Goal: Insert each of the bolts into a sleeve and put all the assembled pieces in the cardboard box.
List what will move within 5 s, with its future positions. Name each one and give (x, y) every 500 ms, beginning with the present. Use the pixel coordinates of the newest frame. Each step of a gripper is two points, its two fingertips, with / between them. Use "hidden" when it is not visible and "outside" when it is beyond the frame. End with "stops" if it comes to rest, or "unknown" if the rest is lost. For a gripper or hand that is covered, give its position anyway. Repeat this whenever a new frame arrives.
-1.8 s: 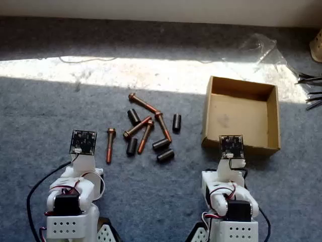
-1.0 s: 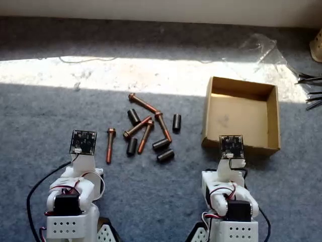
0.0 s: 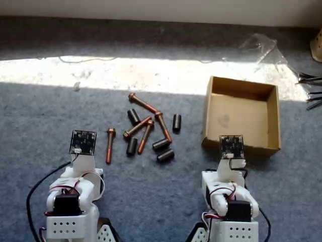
left gripper: (87, 172)/(91, 172) (87, 172)/(91, 172) (85, 161)/(88, 161) (79, 142)/(82, 143) (74, 138)/(78, 139) (81, 136)/(84, 137) (88, 149)/(92, 150) (92, 154)/(95, 154) (88, 153)/(92, 154) stops
right gripper: (214, 172)/(218, 172) (214, 172)/(218, 172) (212, 167)/(215, 167) (209, 161)/(213, 160) (213, 160)/(216, 159) (212, 155)/(216, 154) (207, 148)/(211, 147) (186, 133)/(191, 132) (172, 122)/(181, 122) (166, 119)/(181, 120) (166, 119)/(182, 121)

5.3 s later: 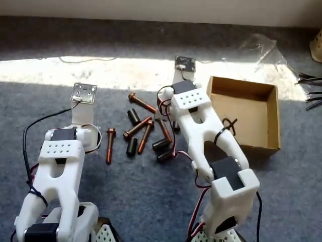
right gripper: (166, 119)/(183, 122) (169, 124)/(185, 127) (171, 122)/(185, 124) (172, 121)/(184, 122) (173, 121)/(182, 121) (175, 120)/(184, 119) (177, 124)/(186, 121) (178, 130)/(186, 125) (178, 135)/(186, 130) (180, 138)/(187, 133) (183, 140)/(190, 134)

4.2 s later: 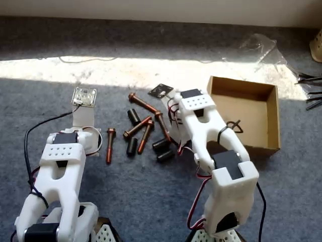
black cylindrical sleeve: hidden hidden hidden (190, 141) (190, 148) (190, 151) stops
left gripper: (88, 154)/(92, 155) (88, 153)/(92, 154) (89, 152)/(92, 153) (91, 149)/(95, 150) (98, 140)/(106, 141) (102, 135)/(113, 137) (105, 135)/(116, 137) (108, 136)/(119, 138) (108, 137)/(118, 138) (108, 136)/(115, 137) (107, 132)/(113, 134)
right gripper: (179, 138)/(186, 132) (181, 139)/(189, 133) (184, 141)/(191, 135) (186, 143)/(194, 137) (185, 150)/(194, 145) (185, 154)/(195, 149) stops

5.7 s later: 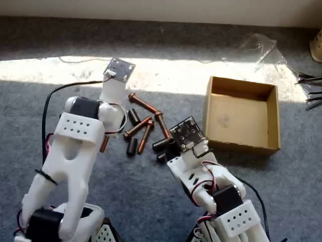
black cylindrical sleeve: (173, 146) (177, 133) (165, 140) (158, 142) (157, 129) (157, 129) (156, 132) (155, 133) (155, 133) (155, 133) hidden
copper-colored flange bolt: (107, 134) (108, 116) (105, 107) (104, 98) (125, 95) (135, 98) (142, 105) (151, 111) (150, 111) (150, 112) (154, 119)
left gripper: (107, 124)/(113, 126) (105, 111)/(112, 112) (102, 103)/(109, 104) (100, 95)/(109, 96) (120, 91)/(130, 93) (129, 93)/(140, 98) (136, 99)/(148, 104) (145, 106)/(157, 111) (143, 106)/(155, 110) (144, 106)/(156, 111) (149, 114)/(159, 118)
right gripper: (168, 148)/(178, 143) (169, 136)/(182, 130) (158, 143)/(170, 136) (151, 144)/(164, 138) (150, 131)/(164, 125) (150, 131)/(163, 125) (149, 135)/(162, 128) stops

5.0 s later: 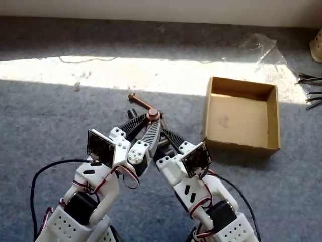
black cylindrical sleeve: hidden hidden hidden (155, 133) (155, 133) (171, 128) (187, 125) (205, 127) (214, 120) (219, 103) hidden
copper-colored flange bolt: (154, 119) (153, 122) (153, 124) (154, 130) hidden hidden (187, 125) (205, 127) (214, 120) (219, 106) (221, 116)
left gripper: (149, 114)/(159, 118) (148, 114)/(161, 119) (146, 113)/(162, 120) (145, 113)/(166, 121) (140, 106)/(162, 113) (111, 104)/(121, 107) (92, 107)/(95, 107) (88, 117)/(91, 117) stops
right gripper: (148, 135)/(162, 129) (148, 135)/(162, 129) (148, 135)/(162, 129) (148, 136)/(162, 130) (148, 135)/(162, 129) (164, 128)/(177, 124) (181, 124)/(193, 121) (198, 125)/(211, 123) (207, 120)/(220, 119) (214, 104)/(225, 103) (215, 109)/(225, 109)

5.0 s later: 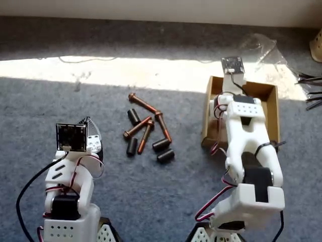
copper-colored flange bolt: (221, 116) (222, 115) (220, 115) (215, 116) stops
left gripper: (87, 117)/(90, 117) (87, 118)/(90, 118) (83, 119)/(86, 119) (75, 119)/(78, 119) (73, 119)/(76, 119) (67, 120)/(70, 120) stops
right gripper: (215, 109)/(225, 109) (216, 107)/(228, 107) (201, 110)/(214, 108) (177, 117)/(188, 113) (151, 130)/(163, 126) (138, 134)/(151, 133) (130, 133)/(143, 133) (125, 135)/(139, 136) (125, 138)/(138, 139) (125, 141)/(138, 143) (126, 145)/(137, 146)

